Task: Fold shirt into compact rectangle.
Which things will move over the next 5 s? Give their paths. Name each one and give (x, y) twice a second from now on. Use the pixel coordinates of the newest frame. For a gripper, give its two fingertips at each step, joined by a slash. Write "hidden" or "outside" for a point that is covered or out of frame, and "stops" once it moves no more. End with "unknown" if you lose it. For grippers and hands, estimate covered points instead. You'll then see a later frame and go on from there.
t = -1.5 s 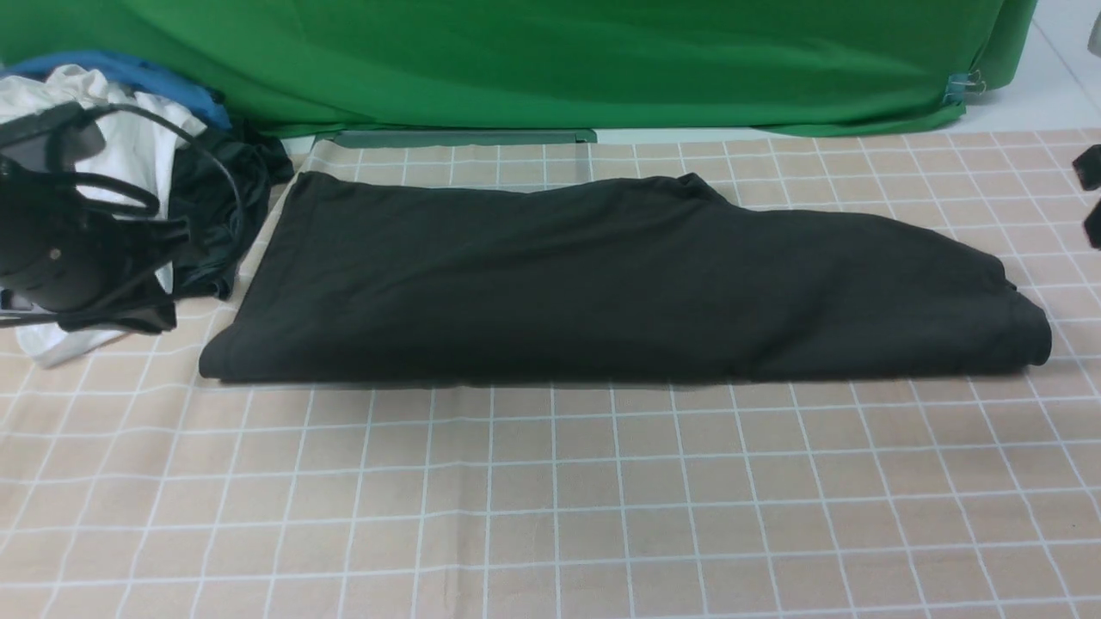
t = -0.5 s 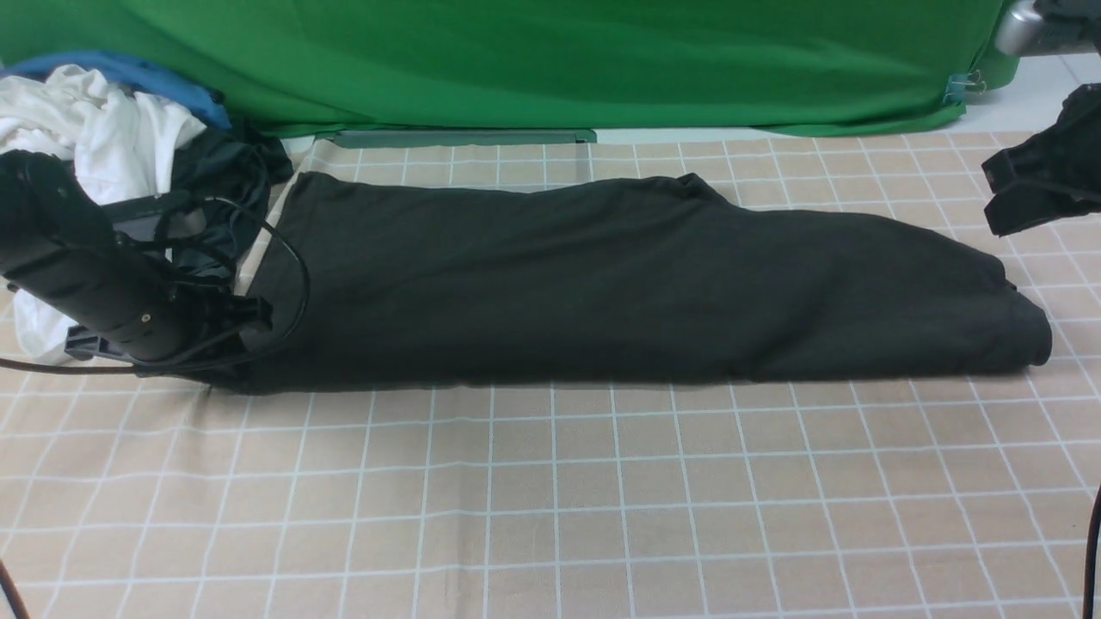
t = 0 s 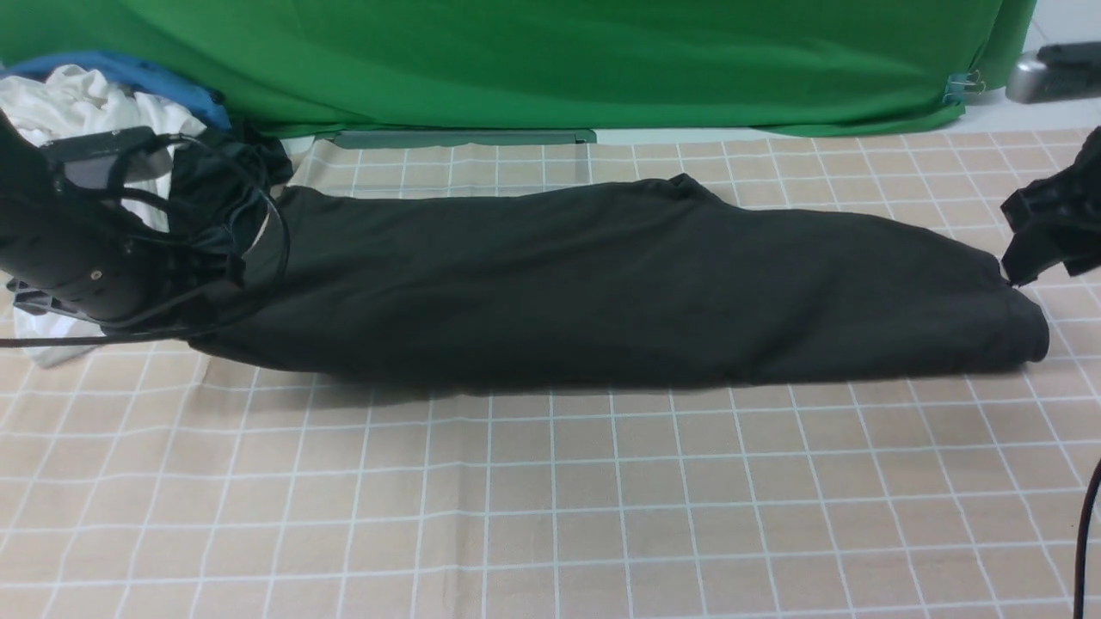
dark grey shirt: (606, 289) (605, 314) (604, 339) (617, 357) (630, 375) (631, 375) (632, 375) (625, 379) (590, 399) (573, 409) (577, 409)
robot's left gripper: (204, 327)/(207, 327) (195, 341)/(197, 341) (134, 418)/(137, 418) (120, 505)/(124, 504) (158, 367)/(210, 362) (214, 383)/(284, 390) (202, 381)/(272, 389) (241, 400)/(246, 401) (150, 435)/(155, 435) (74, 438)/(147, 440) (118, 331)/(120, 331)
robot's right gripper: (1013, 273)/(1070, 267) (972, 348)/(1028, 349) (1076, 410)/(1087, 410) outside outside outside outside outside outside (1080, 388)/outside (987, 424)/(1075, 432)

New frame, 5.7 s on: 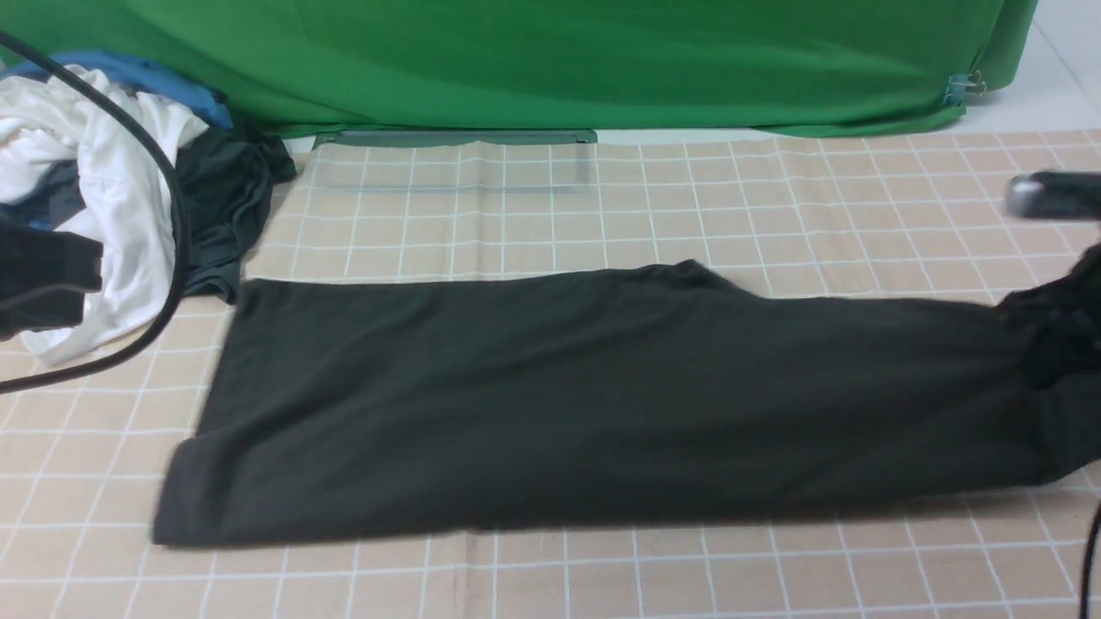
dark grey shirt: (606, 404) (630, 388) (533, 389) (502, 396) (488, 403) (474, 410) stops
robot's left gripper: (58, 303)/(62, 302) (87, 292)/(91, 292) (130, 278)/(133, 278) (145, 273)/(148, 273) (147, 277)/(150, 277) (141, 285)/(145, 285) (140, 274)/(143, 274) (141, 274)/(144, 273) (140, 270)/(143, 270) (129, 279)/(132, 279) (126, 286)/(129, 285)
robot's right gripper: (1036, 377)/(1055, 377) (991, 219)/(1011, 220) (541, 169)/(561, 168) (357, 313)/(378, 311) (316, 337)/(377, 318) (474, 409)/(477, 407) (403, 460)/(407, 457) (563, 401)/(567, 399) (594, 473)/(598, 471) (688, 307)/(701, 302) (632, 391)/(698, 374)

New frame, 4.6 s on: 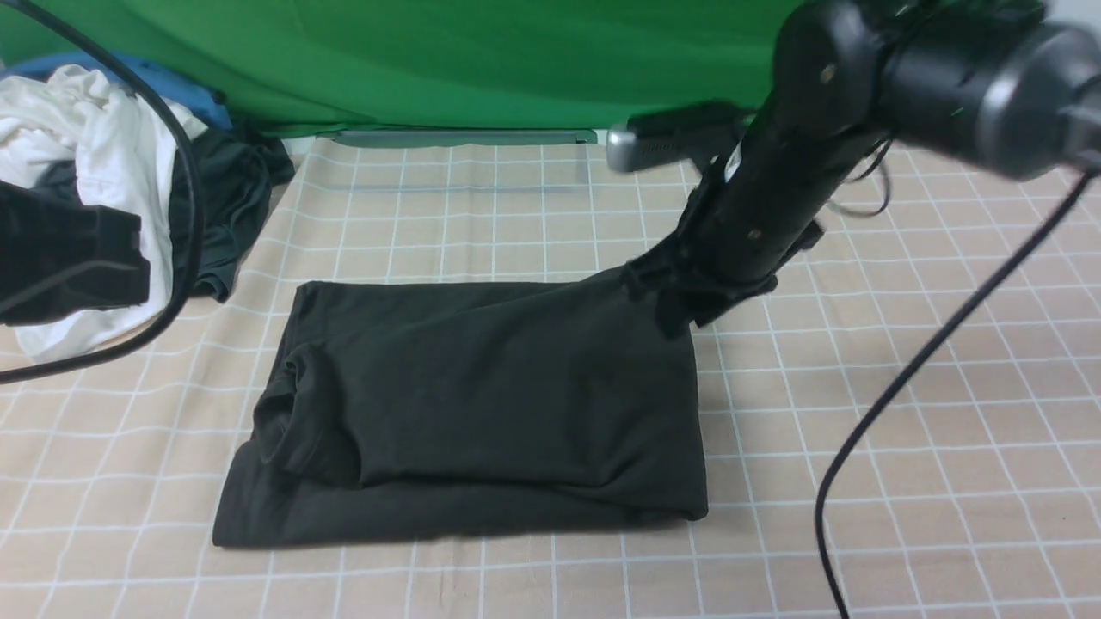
dark grey shirt: (473, 409) (473, 409) (633, 375) stops
robot's left gripper: (128, 279)/(132, 279) (126, 286)/(129, 286) (125, 290)/(128, 290) (129, 290)/(133, 290) outside outside outside outside (30, 495)/(34, 495) (49, 522)/(53, 522) (46, 523)/(50, 523)
robot's right gripper: (664, 324)/(694, 314) (641, 386)/(682, 374) (782, 310)/(796, 305) (873, 272)/(887, 264) outside outside outside outside outside stops

